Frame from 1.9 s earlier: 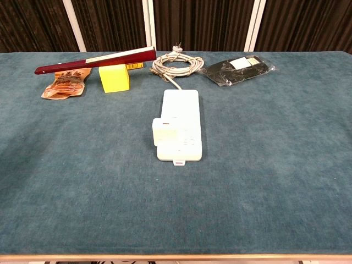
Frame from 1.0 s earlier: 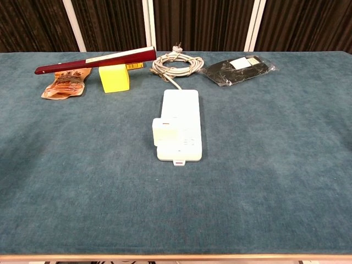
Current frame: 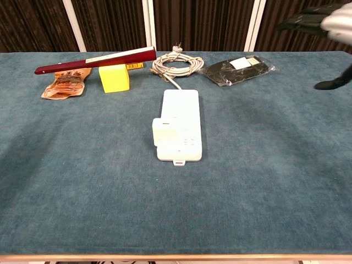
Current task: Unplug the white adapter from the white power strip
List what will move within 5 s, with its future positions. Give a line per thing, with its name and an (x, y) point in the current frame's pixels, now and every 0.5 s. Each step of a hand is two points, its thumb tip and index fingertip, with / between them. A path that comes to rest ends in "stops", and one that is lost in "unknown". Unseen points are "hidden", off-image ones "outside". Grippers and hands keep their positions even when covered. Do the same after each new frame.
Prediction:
left robot hand: outside outside (40, 133)/(63, 54) (75, 129)/(97, 54) (83, 132)/(106, 58) (91, 133)/(113, 59) (91, 135)/(112, 63) (97, 140)/(114, 74) (122, 133)/(129, 99) (150, 138)/(155, 109) (158, 145)/(163, 115)
right robot hand: (316, 86)/(278, 28) (259, 114)/(216, 73) (233, 134)/(191, 99) (221, 147)/(183, 115) (218, 146)/(182, 116) (215, 143)/(184, 118) (208, 134)/(183, 118) (206, 132)/(181, 118) (205, 133)/(179, 119) (202, 135)/(177, 120) (200, 134)/(177, 119)

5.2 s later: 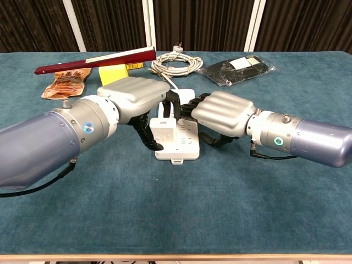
white adapter: (163, 131) (163, 131) (163, 131) (164, 131) (164, 131) (164, 131) (165, 131) (165, 130) (166, 130) (167, 129) (168, 126)
left robot hand: (162, 148)/(167, 118) (158, 149)/(161, 121) (161, 149)/(162, 123) (164, 145)/(163, 124) (166, 145)/(164, 124) (167, 144)/(164, 123) (169, 143)/(164, 122) (170, 142)/(165, 121) (171, 141)/(166, 120) (173, 139)/(167, 119) (174, 135)/(168, 114)

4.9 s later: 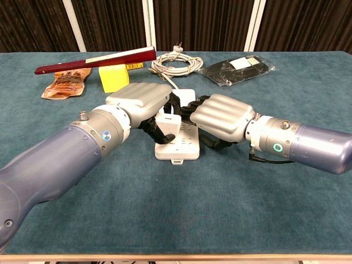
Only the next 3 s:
white adapter: (167, 128) (169, 119) (165, 94) (138, 93) (105, 100) (97, 109) (81, 131)
left robot hand: (174, 136)/(168, 116) (176, 127)/(169, 107) (172, 103)/(164, 81) (145, 102)/(139, 81) (110, 109)/(106, 90) (88, 119)/(92, 82) (68, 114)/(72, 68)
right robot hand: (200, 137)/(176, 121) (200, 137)/(175, 122) (199, 136)/(174, 123) (206, 113)/(182, 100) (222, 87)/(200, 74) (244, 70)/(222, 55) (298, 61)/(274, 16)

